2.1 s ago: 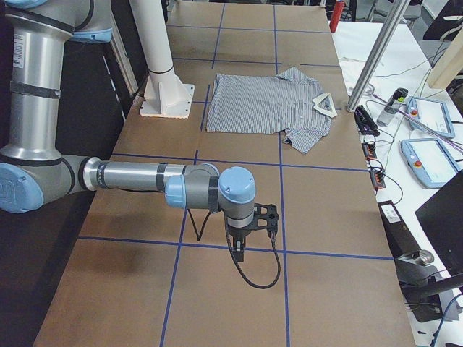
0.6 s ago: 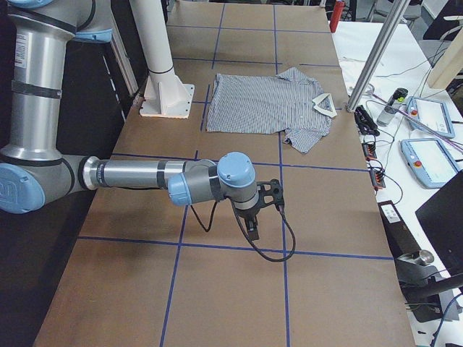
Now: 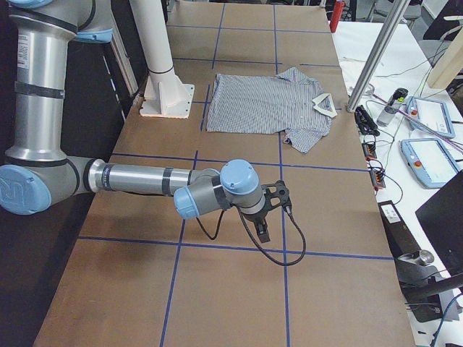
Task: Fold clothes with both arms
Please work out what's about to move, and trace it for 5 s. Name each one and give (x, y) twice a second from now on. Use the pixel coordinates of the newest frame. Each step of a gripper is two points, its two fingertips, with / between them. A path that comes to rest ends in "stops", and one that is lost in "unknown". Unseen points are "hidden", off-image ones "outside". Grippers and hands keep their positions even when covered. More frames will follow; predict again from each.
robot's right gripper: (260, 211)/(266, 236) (284, 178)/(285, 201) (300, 147)/(298, 161) (306, 141)/(304, 152) (310, 140)/(308, 149) (314, 137)/(312, 146) (314, 138)/(312, 146) (310, 140)/(308, 148) (306, 143)/(304, 151) (305, 146)/(303, 153) (304, 148)/(303, 154)

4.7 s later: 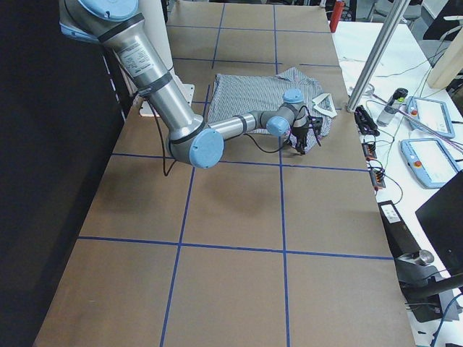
robot's left gripper: outside outside outside outside outside outside outside outside outside/(287, 4) (297, 15)/(292, 20) (296, 35)/(294, 40)
robot's right gripper: (305, 147)/(303, 154) (304, 150)/(304, 154) (304, 152)/(304, 153) (306, 138)/(306, 138) (301, 111)/(301, 111) (298, 104)/(298, 104) (300, 98)/(298, 101) (321, 92)/(317, 102) (336, 103)/(337, 118) (328, 142)/(334, 161) (307, 177)/(312, 198)

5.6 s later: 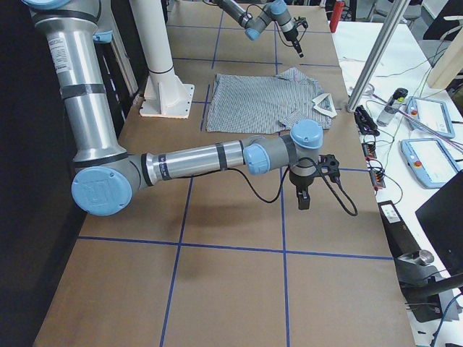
robot's left gripper: (300, 55)/(301, 59) (299, 64)/(300, 67) (299, 65)/(299, 69) (298, 65)/(299, 69) (297, 67)/(297, 71) (296, 68)/(296, 71) (294, 69)/(294, 73) (295, 71)/(295, 71) (296, 71)/(296, 72) (296, 84)/(296, 84) (295, 86)/(295, 89)

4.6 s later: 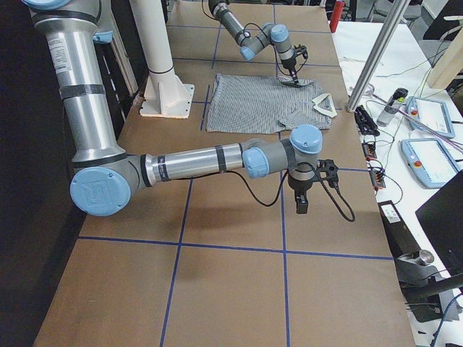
robot's left gripper: (296, 85)/(296, 85) (295, 85)/(295, 89) (288, 73)/(286, 82) (266, 69)/(262, 75) (247, 69)/(244, 75) (229, 73)/(228, 78) (221, 73)/(220, 77) (217, 75)/(217, 79) stops
robot's right gripper: (295, 189)/(299, 212) (296, 187)/(300, 209) (287, 166)/(289, 188) (257, 138)/(254, 157) (235, 121)/(229, 137) (221, 119)/(214, 132) stops

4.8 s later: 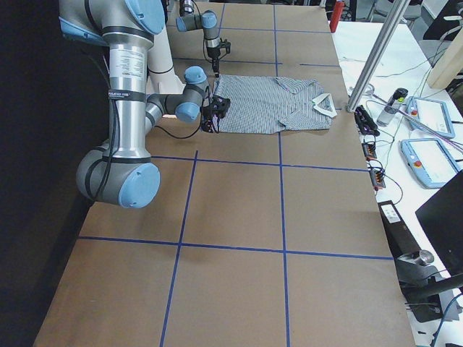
robot's right gripper: (219, 118)/(212, 132) (218, 118)/(211, 132) (217, 118)/(211, 129) (217, 118)/(212, 125) (215, 123)/(210, 130) (214, 125)/(209, 132) stops

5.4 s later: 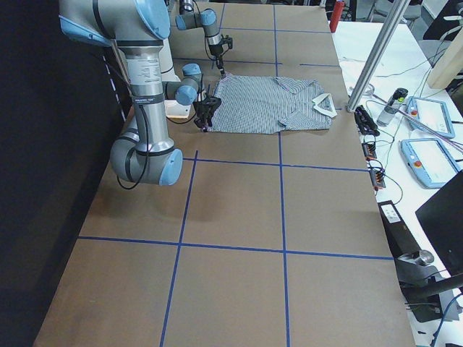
striped polo shirt: (268, 105) (268, 104) (268, 104) (257, 101) (245, 98) (250, 101) (256, 104) stops
robot's left gripper: (223, 75)/(223, 75) (223, 75)/(223, 75) (223, 72)/(223, 72) (210, 49)/(209, 49) (206, 35)/(206, 35) (238, 38)/(238, 38) (267, 53)/(267, 53) (281, 71)/(281, 71) (281, 73)/(281, 73) (276, 63)/(273, 70) (257, 66)/(254, 72)
robot's right gripper: (210, 127)/(206, 132) (209, 128)/(208, 129) (209, 122)/(209, 123) (197, 95)/(197, 95) (194, 84)/(194, 84) (224, 89)/(224, 89) (256, 106)/(256, 107) (277, 121)/(277, 121) (283, 127)/(282, 128) (288, 123)/(284, 132) (288, 122)/(285, 135)

